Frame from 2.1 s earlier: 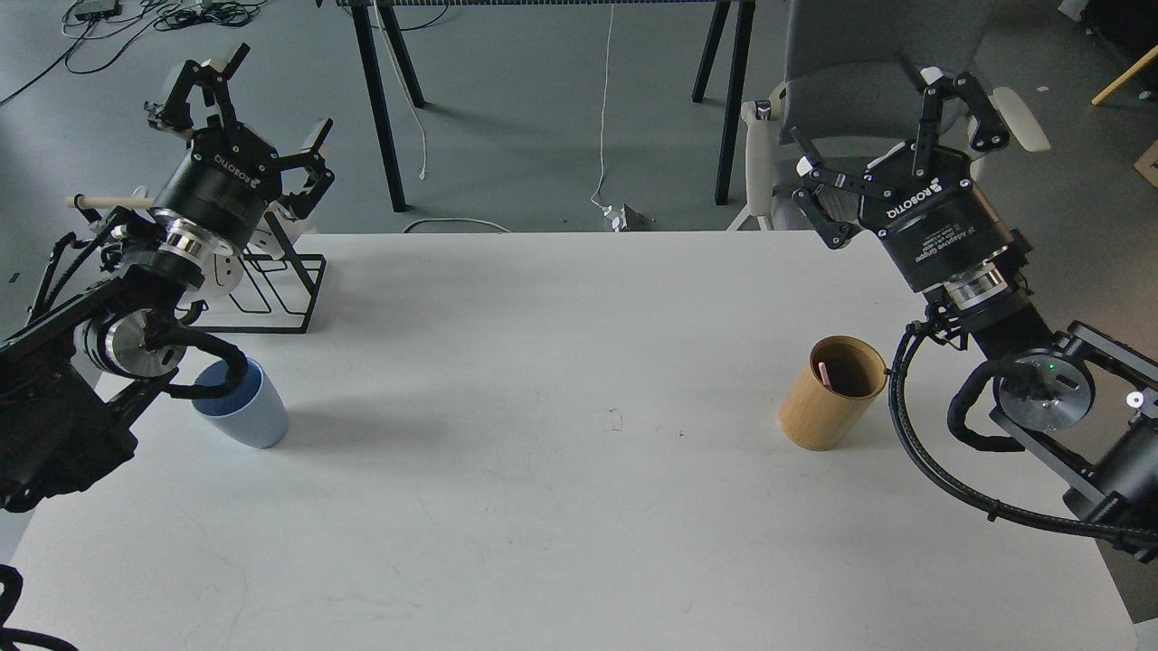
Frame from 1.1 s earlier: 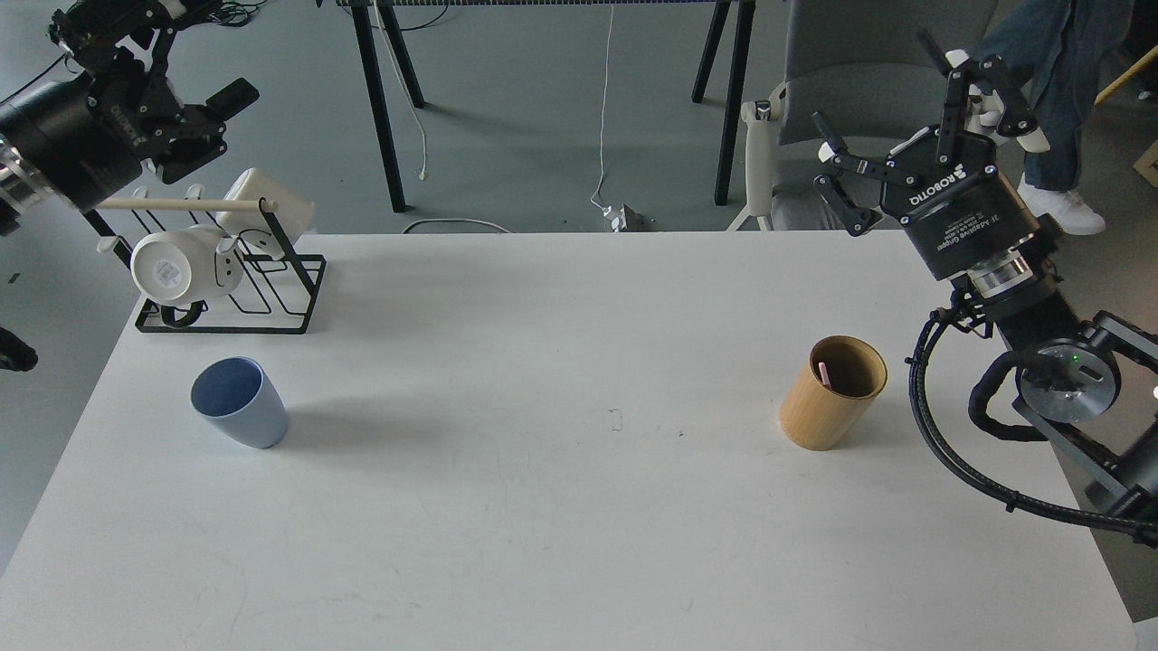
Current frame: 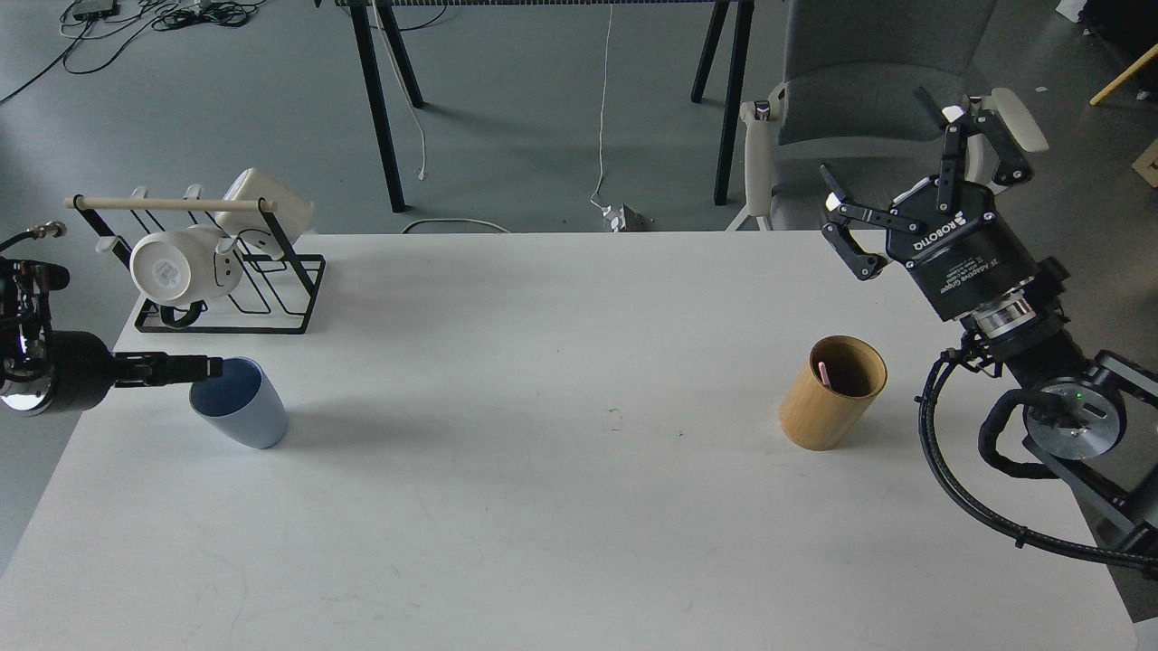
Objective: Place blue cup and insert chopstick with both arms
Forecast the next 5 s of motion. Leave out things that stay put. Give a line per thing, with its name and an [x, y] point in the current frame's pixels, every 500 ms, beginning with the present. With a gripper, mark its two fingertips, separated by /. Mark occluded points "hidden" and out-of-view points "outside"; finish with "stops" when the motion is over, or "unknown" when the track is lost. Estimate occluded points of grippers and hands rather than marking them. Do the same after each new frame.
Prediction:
blue cup: [241, 401] [241, 401] [335, 370] [464, 326] [539, 349] [554, 368] [569, 382] [588, 387] stops
robot's left gripper: [212, 367]/[149, 368] [206, 388]/[169, 388] [196, 376]/[196, 376] [409, 306]/[409, 306] [557, 329]/[557, 329] [551, 350]/[540, 341] [550, 356]/[533, 342] [578, 313]/[542, 295] [533, 153]/[502, 191] [423, 7]/[463, 86] [417, 47]/[456, 122]
robot's right gripper: [914, 92]/[826, 160] [913, 102]/[827, 170] [912, 110]/[826, 177] [999, 66]/[902, 130] [1032, 62]/[934, 124] [1032, 66]/[935, 128] [1032, 73]/[936, 135] [1024, 70]/[930, 134] [1037, 19]/[994, 93] [953, 218]/[1008, 193] [881, 404]/[927, 339]

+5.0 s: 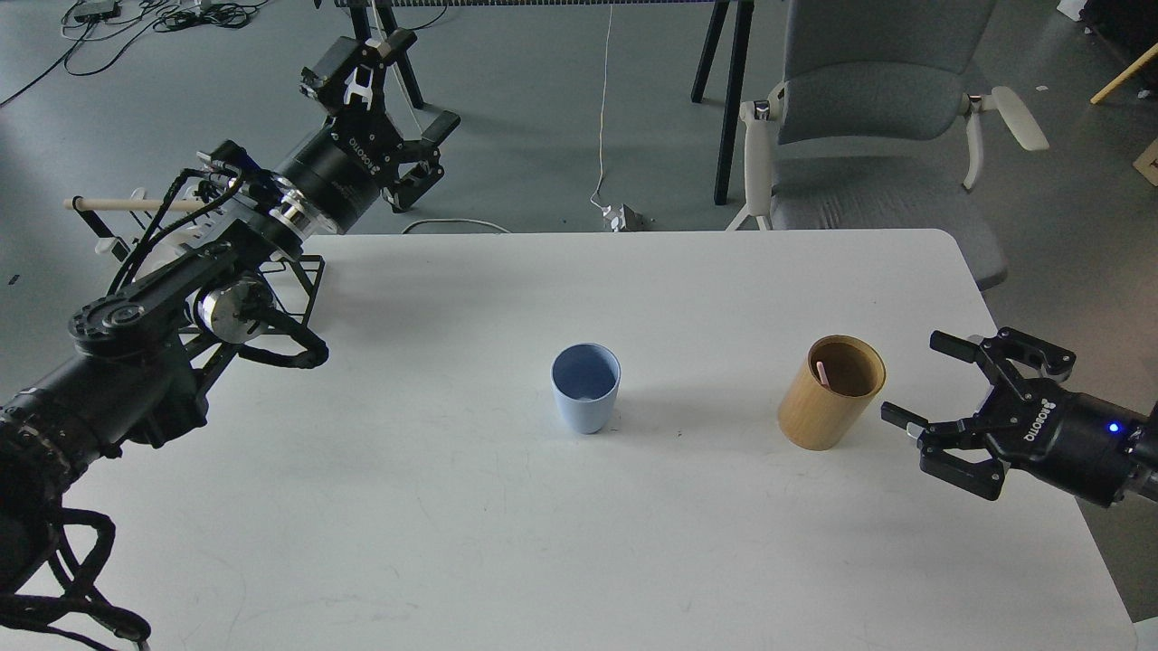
pink chopstick: [827, 389] [827, 389] [827, 389] [827, 377] [851, 356] [840, 298] [779, 206] [640, 290] [624, 301] [617, 330] [626, 376]
robot's left gripper: [417, 47]/[456, 123] [413, 57]/[452, 131] [409, 66]/[447, 139] [408, 70]/[446, 143] [404, 82]/[443, 153] [404, 88]/[441, 158] [391, 135]/[424, 200] [383, 147]/[416, 210] stops
robot's right gripper: [881, 406]/[927, 341] [831, 399]/[871, 345] [792, 379]/[816, 348] [802, 363]/[808, 356] [833, 335]/[834, 334] [901, 249]/[901, 249] [878, 99]/[878, 99] [639, 252]/[639, 252] [613, 264]/[613, 264] [600, 286]/[632, 258] [656, 138]/[684, 144]

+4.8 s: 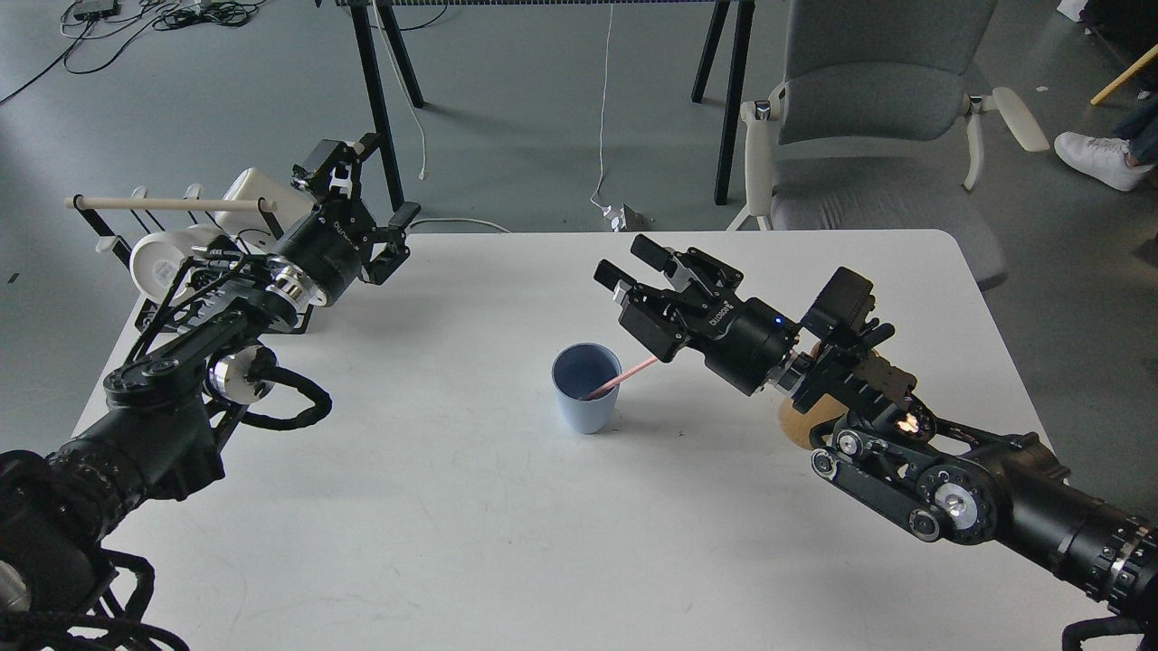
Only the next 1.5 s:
robot's left gripper: [384, 147]/[417, 210] [352, 121]/[398, 183] [326, 81]/[382, 144] [328, 77]/[385, 140]
robot's right gripper: [603, 240]/[638, 220] outside/[807, 32] [959, 37]/[855, 99] [966, 42]/[860, 93]

